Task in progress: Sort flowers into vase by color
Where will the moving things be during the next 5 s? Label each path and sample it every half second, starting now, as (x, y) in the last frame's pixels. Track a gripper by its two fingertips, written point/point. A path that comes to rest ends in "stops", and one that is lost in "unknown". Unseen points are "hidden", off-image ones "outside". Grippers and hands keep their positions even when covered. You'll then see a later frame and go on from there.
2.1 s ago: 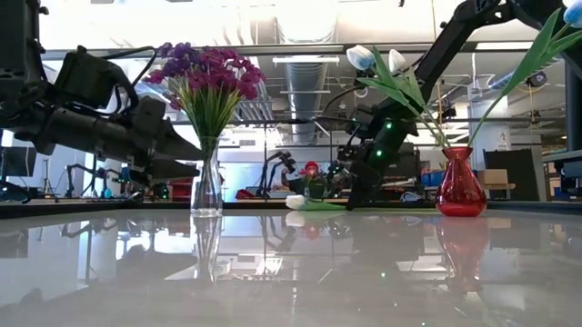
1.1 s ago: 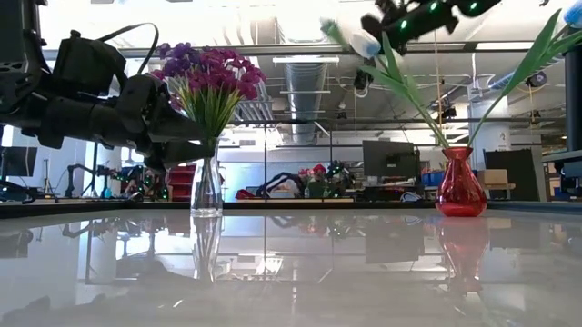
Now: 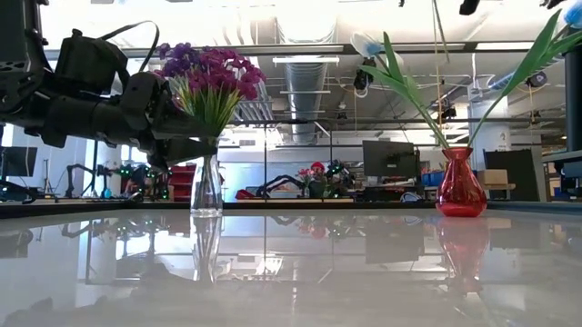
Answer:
white tulip: (435, 3) (430, 11) (426, 31) (424, 49) (423, 73) (416, 90) (414, 97) stops
robot's left gripper: (217, 150)/(215, 133) (217, 150)/(215, 133) (217, 150)/(216, 133) (217, 150)/(216, 133) (217, 150)/(216, 132) (217, 136)/(211, 113) (229, 90)/(221, 62) (178, 44)/(161, 18) (156, 58)/(138, 37) (135, 71)/(134, 70) (130, 81)/(130, 81)
robot's right gripper: outside outside (418, 23)/(418, 23) (417, 47)/(417, 47) (417, 50)/(416, 54) (418, 32)/(417, 43) outside outside outside outside outside/(459, 4)

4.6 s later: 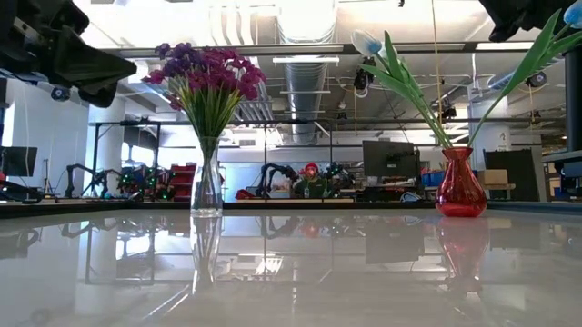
blue tulip: (527, 69) (527, 71) (527, 70) (527, 69) (527, 69) (527, 69) (527, 69) (527, 69) (527, 69) (515, 70) (510, 71)
robot's left gripper: (133, 69)/(133, 68) (133, 86)/(133, 86) (137, 84)/(137, 84) (138, 88)/(138, 88) (139, 93)/(139, 93) (140, 98)/(140, 98) stops
robot's right gripper: outside (464, 3)/(457, 11) outside outside outside outside outside outside outside outside outside

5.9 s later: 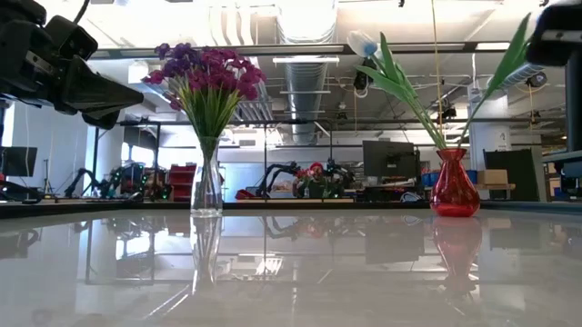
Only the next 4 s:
blue tulip: (505, 72) (499, 79) (496, 85) stops
blue and white tulip: (396, 85) (400, 83) (405, 80) stops
robot's right gripper: outside outside/(578, 58) (510, 64)/(500, 70) (489, 75)/(482, 80) stops

